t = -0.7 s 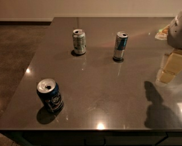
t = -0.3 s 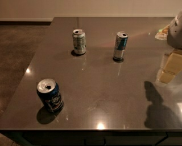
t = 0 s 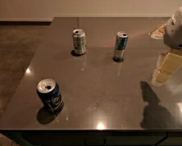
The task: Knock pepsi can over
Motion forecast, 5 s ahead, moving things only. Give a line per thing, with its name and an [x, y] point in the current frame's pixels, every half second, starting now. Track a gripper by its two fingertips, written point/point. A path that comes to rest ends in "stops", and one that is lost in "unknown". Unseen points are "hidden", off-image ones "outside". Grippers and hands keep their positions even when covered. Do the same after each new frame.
robot gripper with beige fingers: [155, 84]/[152, 36] [135, 89]/[131, 41] [116, 98]/[114, 48] [98, 107]/[97, 56] [80, 117]/[80, 64] [68, 119]/[73, 66] [56, 120]/[66, 67] [45, 125]/[57, 70] [40, 124]/[50, 74] [37, 116]/[46, 82] [38, 108]/[46, 85]

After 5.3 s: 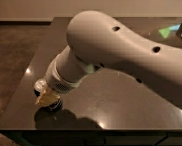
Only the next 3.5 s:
blue Pepsi can: [49, 95] [54, 89] [62, 81] [73, 75] [83, 71] [87, 73] [86, 77] [82, 82]
robot gripper with beige fingers: [38, 104]/[47, 82] [45, 97]/[52, 76] [54, 89]/[60, 68] [66, 82]/[70, 62] [77, 77]/[80, 58] [82, 80]/[84, 61] [85, 86]/[86, 60] [87, 94]/[88, 56]

